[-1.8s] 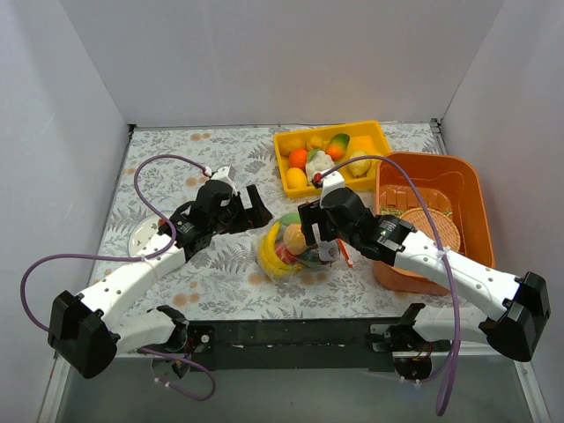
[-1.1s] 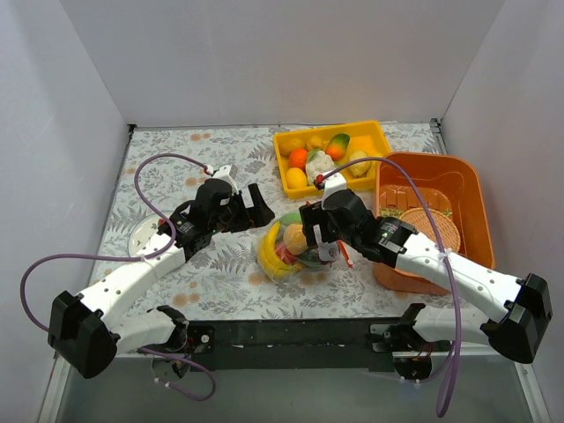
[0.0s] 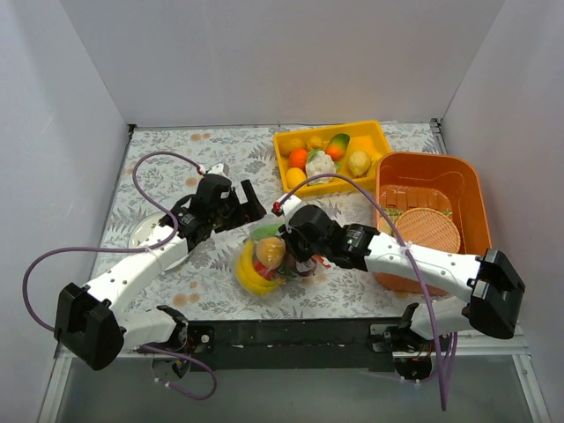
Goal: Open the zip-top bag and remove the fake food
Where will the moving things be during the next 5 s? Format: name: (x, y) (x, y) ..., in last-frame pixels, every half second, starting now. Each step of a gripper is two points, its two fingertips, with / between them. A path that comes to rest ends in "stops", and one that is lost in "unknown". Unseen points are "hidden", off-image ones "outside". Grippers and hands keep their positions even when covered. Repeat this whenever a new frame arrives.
clear zip-top bag with red zipper: (277, 254) (273, 257) (269, 260) (267, 260) (265, 254) (264, 248) (263, 246) (262, 244) (262, 242) stops
dark red fake apple: (302, 263) (298, 266) (294, 268) (291, 268) (290, 262) (290, 255) (291, 252) (290, 251) (289, 249) stops
light green fake gourd: (269, 232) (264, 234) (259, 235) (256, 237) (254, 232) (253, 226) (252, 224) (251, 223) (251, 221) stops
robot's left gripper: (237, 220)/(265, 211) (254, 209)/(272, 204) (265, 211)/(276, 205) (273, 211)/(276, 209) (275, 202)/(275, 202) (273, 193)/(274, 193) (272, 192)/(272, 191) (271, 189)/(272, 188) (271, 187)/(272, 187) stops
robot's right gripper: (287, 248)/(290, 245) (300, 237)/(319, 227) (302, 259)/(311, 255) (305, 259)/(309, 257) (304, 253)/(322, 246) (309, 259)/(321, 253) (311, 255)/(320, 252) (309, 255)/(318, 252) (307, 250)/(315, 247) (313, 246)/(320, 245) (313, 252)/(319, 251)

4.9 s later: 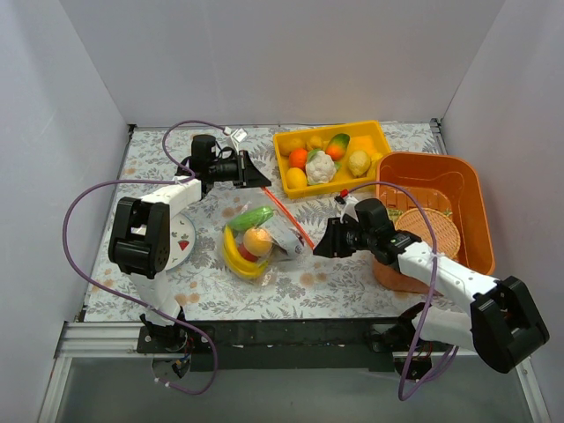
robot's left gripper: (271, 183)/(271, 183) (271, 181)/(272, 181) (271, 177)/(271, 177) (271, 178)/(272, 178) (273, 181)/(274, 181) (284, 187)/(284, 187) (293, 193)/(293, 194) (289, 183)/(295, 184) (275, 197)/(286, 199) (296, 261)/(312, 267) (298, 257)/(314, 264)
robot's right gripper: (314, 251)/(319, 250) (311, 250)/(314, 250) (310, 246)/(312, 246) (307, 248)/(310, 247) (306, 242)/(308, 241) (308, 241)/(309, 240) (306, 234)/(307, 234) (302, 234)/(303, 234) (300, 234)/(301, 234) (298, 237)/(299, 236) (295, 236)/(296, 236)

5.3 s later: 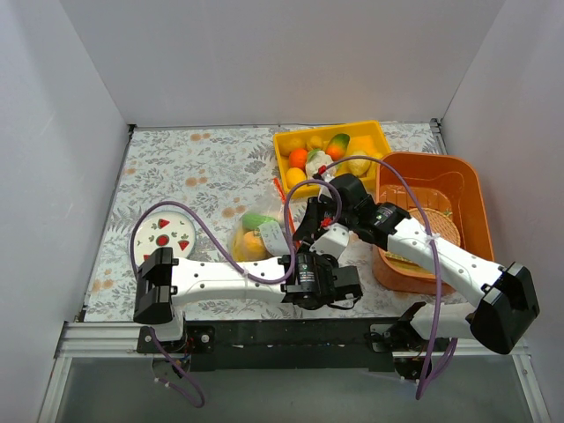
clear zip-top bag with red zipper: (267, 231) (265, 230) (263, 230) (262, 230) (258, 226) (256, 226) (256, 226) (255, 226) (254, 226) (255, 228) (257, 230)
light green fake gourd: (261, 222) (260, 221) (258, 221) (257, 221) (252, 219) (249, 219) (249, 219) (248, 219) (248, 220) (248, 224) (248, 229)
robot's left gripper: (300, 259)/(312, 265) (301, 260)/(316, 267) (299, 255)/(309, 259) (301, 257)/(302, 258) (303, 260)/(307, 262) (288, 250)/(306, 259) (287, 245)/(301, 251) (287, 247)/(298, 252) (290, 248)/(291, 249) (293, 249)/(294, 249) (298, 252)/(299, 253)
robot's right gripper: (294, 237)/(295, 237) (293, 237)/(294, 237) (291, 237)/(292, 237) (290, 238)/(291, 238) (284, 230)/(285, 230) (283, 230)/(285, 230) (283, 232)/(284, 232) (281, 232)/(282, 232) (281, 231)/(282, 231) (273, 222)/(275, 222) (266, 198)/(268, 198)

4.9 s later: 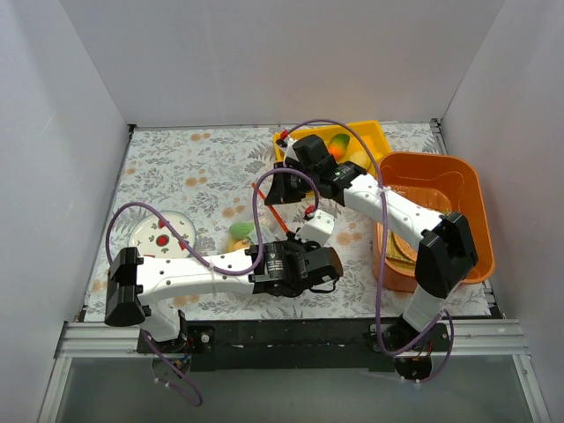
clear zip-top bag with red zipper: (256, 230) (264, 231) (266, 232) (266, 232) (266, 232) (268, 235) (268, 241) (270, 243) (270, 243) (269, 242) (257, 231)
dark red fake apple: hidden hidden hidden hidden hidden (289, 250) (287, 249) (287, 249) (287, 249) (286, 249) (269, 239)
light green fake gourd: (248, 229) (254, 228) (258, 228) (260, 228) (260, 228) (256, 227) (256, 227) (256, 228) (256, 228) hidden hidden
robot's left gripper: (297, 251)/(299, 252) (300, 252)/(302, 253) (300, 254)/(302, 255) (300, 252)/(302, 253) (301, 248)/(303, 248) (290, 233)/(306, 237) (259, 204)/(272, 203) (264, 211)/(276, 211) (265, 214)/(277, 213) (269, 215)/(270, 215) (248, 197)/(249, 198)
robot's right gripper: (267, 202)/(268, 202) (267, 184)/(268, 184) (264, 177)/(276, 175) (285, 204)/(298, 202) (286, 217)/(286, 217) (285, 214)/(285, 214) (284, 212)/(284, 212) (279, 215)/(279, 215) (282, 215)/(282, 215) (287, 212)/(287, 212) (289, 211)/(289, 211)

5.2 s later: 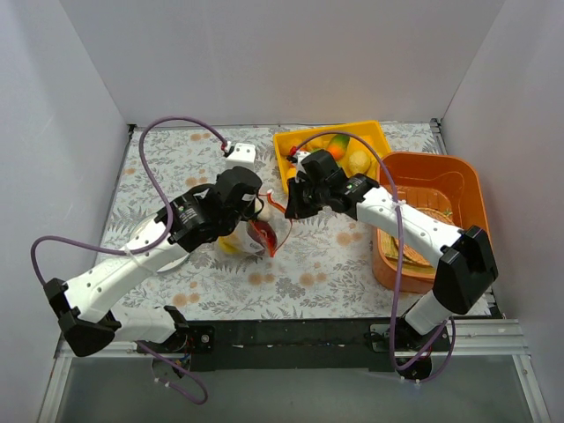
clear zip-top bag with red zipper: (253, 227) (257, 236) (257, 237) (257, 238) (252, 233) (243, 225) stops
dark red fake apple: (264, 236) (262, 247) (265, 246) (267, 244) (269, 241) (277, 224) (315, 161) (350, 132) (360, 138) (356, 138) hidden
robot's left gripper: (248, 199)/(250, 199) (264, 211)/(266, 212) (268, 211)/(269, 211) (265, 211)/(266, 211) (256, 208)/(258, 208) (234, 201)/(236, 200) (229, 201)/(231, 200) (236, 202)/(237, 202) (239, 201)/(240, 201) (240, 201)/(241, 201) (240, 195)/(242, 195)
robot's right gripper: (286, 215)/(286, 214) (277, 223)/(285, 220) (266, 251)/(283, 248) (255, 251)/(276, 248) (257, 248)/(274, 244) (265, 231)/(283, 224) (308, 145)/(329, 144) (350, 129)/(370, 130) (353, 127)/(378, 128) (352, 122)/(375, 123) (289, 180)/(300, 177)

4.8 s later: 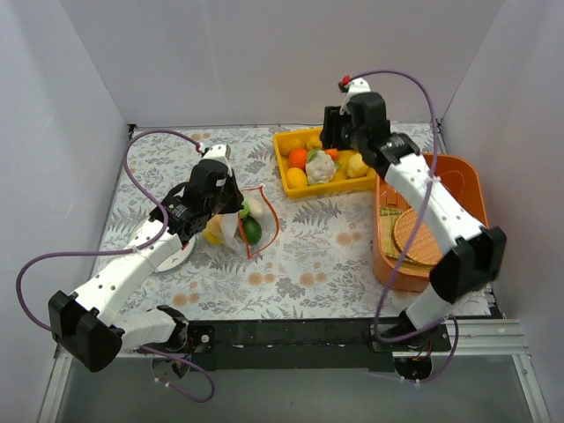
light green fake gourd: (240, 210) (239, 211) hidden hidden hidden (242, 202) (251, 201) (298, 173) hidden hidden (340, 160)
robot's left gripper: (241, 197)/(242, 197) (241, 194)/(243, 194) (242, 197)/(243, 196) (241, 201)/(243, 201) (241, 198)/(242, 198) (227, 199)/(228, 198) (222, 197)/(223, 197) (223, 196)/(224, 195) (230, 194)/(231, 194) stops
robot's right gripper: (322, 137)/(339, 135) (258, 217)/(267, 214) (239, 217)/(249, 214) (231, 214)/(245, 210) (230, 210)/(241, 207) (239, 207)/(250, 203) (252, 211)/(264, 207) (287, 193)/(301, 190) (336, 142)/(349, 143) (340, 152)/(353, 153) (335, 159)/(353, 159)

